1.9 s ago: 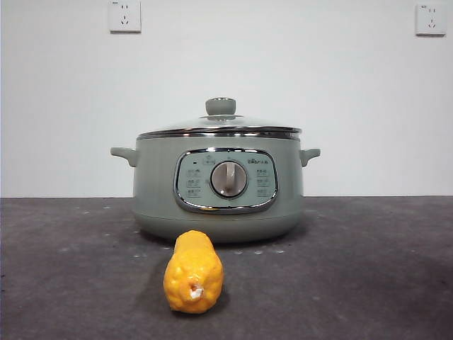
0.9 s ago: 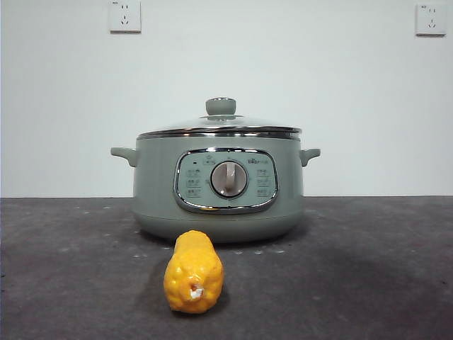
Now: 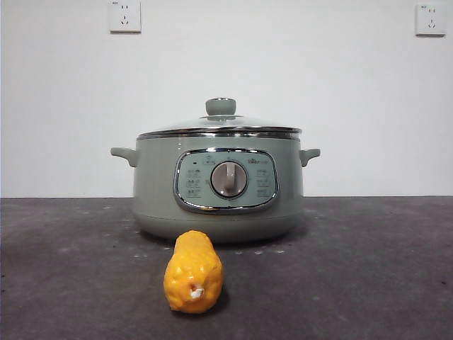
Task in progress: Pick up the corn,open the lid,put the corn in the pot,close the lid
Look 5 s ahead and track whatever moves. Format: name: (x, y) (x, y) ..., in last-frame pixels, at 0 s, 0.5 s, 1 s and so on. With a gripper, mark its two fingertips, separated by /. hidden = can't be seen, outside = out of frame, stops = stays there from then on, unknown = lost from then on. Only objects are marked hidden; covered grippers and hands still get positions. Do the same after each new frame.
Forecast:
yellow corn cob: (193, 273) (193, 273) (193, 273) (193, 273) (193, 273) (193, 273) (198, 273) (206, 273) (224, 123) hidden hidden
left gripper: outside outside outside outside outside outside outside outside outside (71, 7)/(108, 0) (164, 55)/(207, 28)
right gripper: outside outside outside outside (372, 57)/(452, 96) (215, 123)/(304, 166) (176, 226)/(260, 242) (186, 264)/(231, 260) (203, 109)/(249, 110) outside outside

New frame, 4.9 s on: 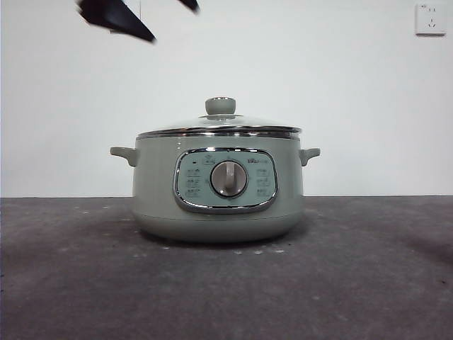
yellow corn cob: hidden hidden hidden hidden hidden hidden (259, 2) (232, 96) hidden hidden hidden
glass pot lid with knob: (220, 123) (220, 123) (220, 123) (220, 123) (216, 113) (138, 1) hidden hidden hidden hidden (98, 1)
left gripper: (155, 41)/(198, 11) (197, 109)/(239, 94) (201, 117)/(243, 109) (208, 115)/(237, 110) (204, 99)/(232, 95) outside outside outside outside outside outside
right gripper: outside outside outside outside outside outside outside (211, 136)/(228, 138) (209, 160)/(228, 163) (203, 123)/(234, 131) outside

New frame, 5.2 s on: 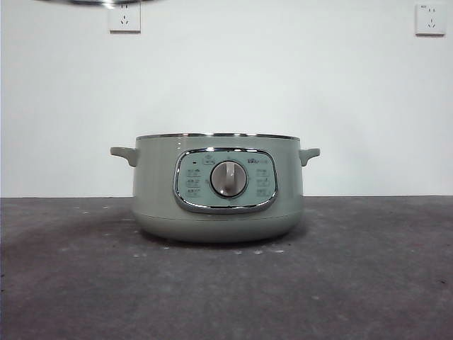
glass pot lid with knob: (98, 1) (205, 70) (215, 110) (217, 123) stops
left gripper: outside (193, 53)/(222, 46) (204, 95)/(232, 91) (206, 111)/(235, 108) (205, 115)/(237, 111) (184, 62)/(220, 48) outside outside outside outside outside

